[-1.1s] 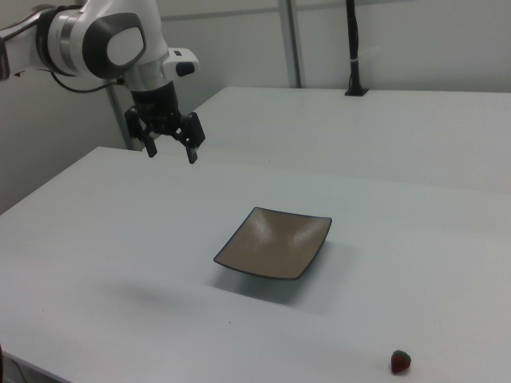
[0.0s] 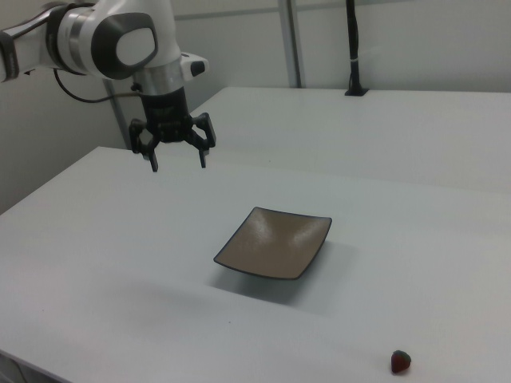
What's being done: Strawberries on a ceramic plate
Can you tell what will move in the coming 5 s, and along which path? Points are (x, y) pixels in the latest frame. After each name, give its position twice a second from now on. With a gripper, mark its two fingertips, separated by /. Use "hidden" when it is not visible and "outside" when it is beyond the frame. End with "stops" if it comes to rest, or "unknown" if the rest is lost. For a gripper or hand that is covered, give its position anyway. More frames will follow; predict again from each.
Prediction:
red strawberry: (401, 361) (401, 361) (401, 361) (401, 361) (401, 361) (401, 361) (399, 361) (398, 360) (392, 353) (364, 310) (323, 248)
gripper: (203, 167)/(158, 171) (214, 172)/(168, 182) (240, 174)/(191, 183) (326, 219)/(273, 226) (393, 289)/(336, 294) (420, 334)/(365, 338) (423, 354)/(377, 358) (418, 366)/(385, 369) (407, 364)/(390, 366) (374, 313)/(357, 315) (335, 255)/(319, 257)

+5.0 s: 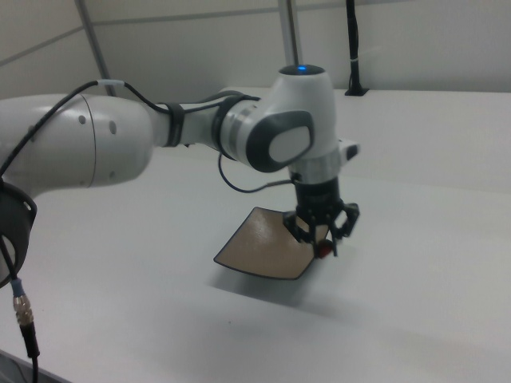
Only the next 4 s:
red strawberry: (323, 248) (306, 245) (290, 242) (276, 240) (276, 245) (277, 249) stops
gripper: (336, 256)/(320, 258) (295, 234)/(281, 234) (287, 235)/(274, 234) (284, 246)/(270, 245) (290, 234)/(253, 231) (257, 195)/(217, 189) (200, 158)/(163, 149) (165, 153)/(130, 146) (186, 161)/(151, 154)

